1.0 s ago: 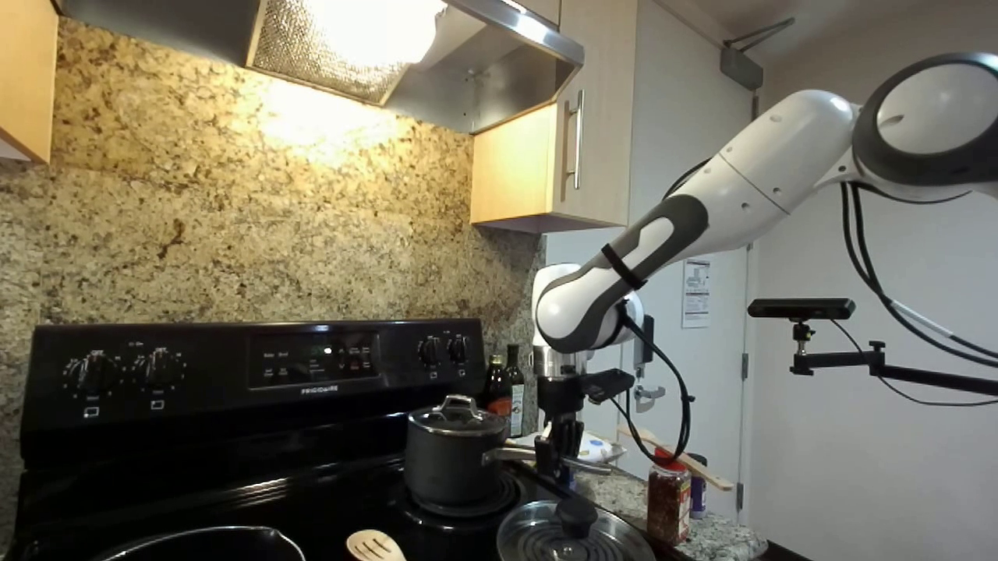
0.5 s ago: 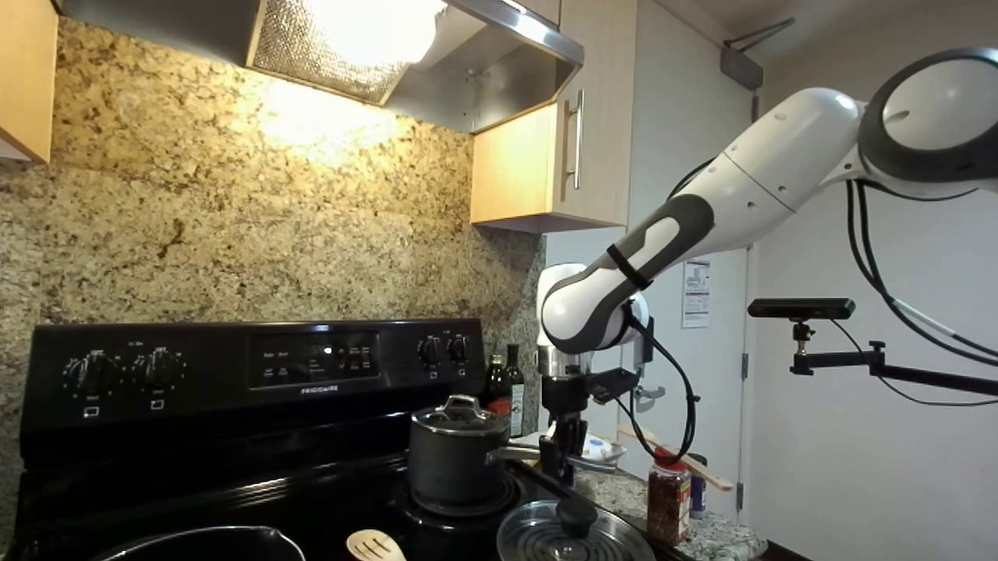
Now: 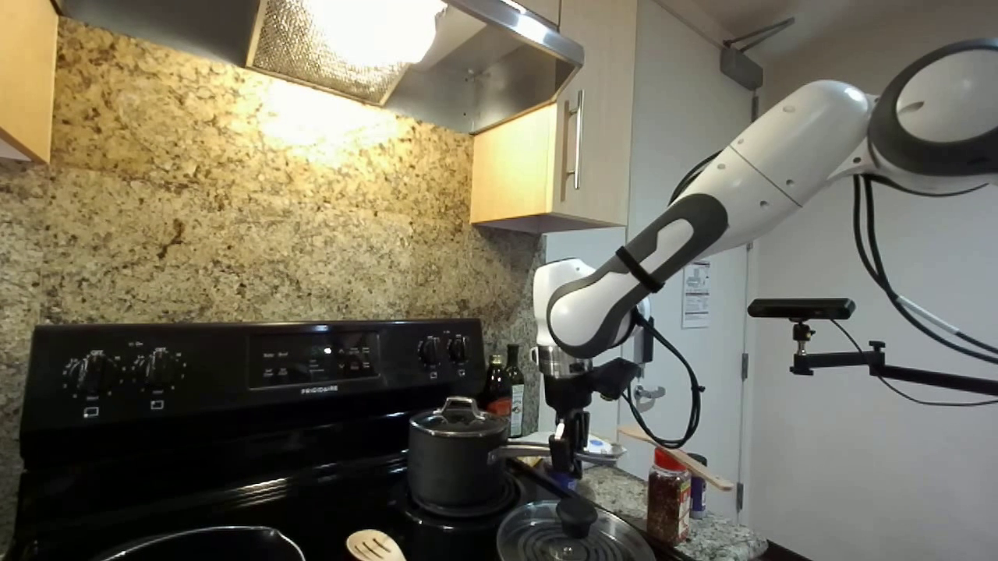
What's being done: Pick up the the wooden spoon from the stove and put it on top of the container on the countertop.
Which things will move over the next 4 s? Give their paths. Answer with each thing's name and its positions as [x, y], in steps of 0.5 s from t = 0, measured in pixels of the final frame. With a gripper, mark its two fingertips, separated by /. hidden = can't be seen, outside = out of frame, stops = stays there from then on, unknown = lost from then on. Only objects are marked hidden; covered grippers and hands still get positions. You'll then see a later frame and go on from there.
gripper: [576, 478]/[575, 479] [592, 485]/[591, 487] [601, 484]/[599, 489] [602, 473]/[594, 492] [603, 467]/[592, 492] [602, 463]/[590, 490] [594, 436]/[581, 461] [626, 406]/[609, 428] [688, 397]/[671, 413]

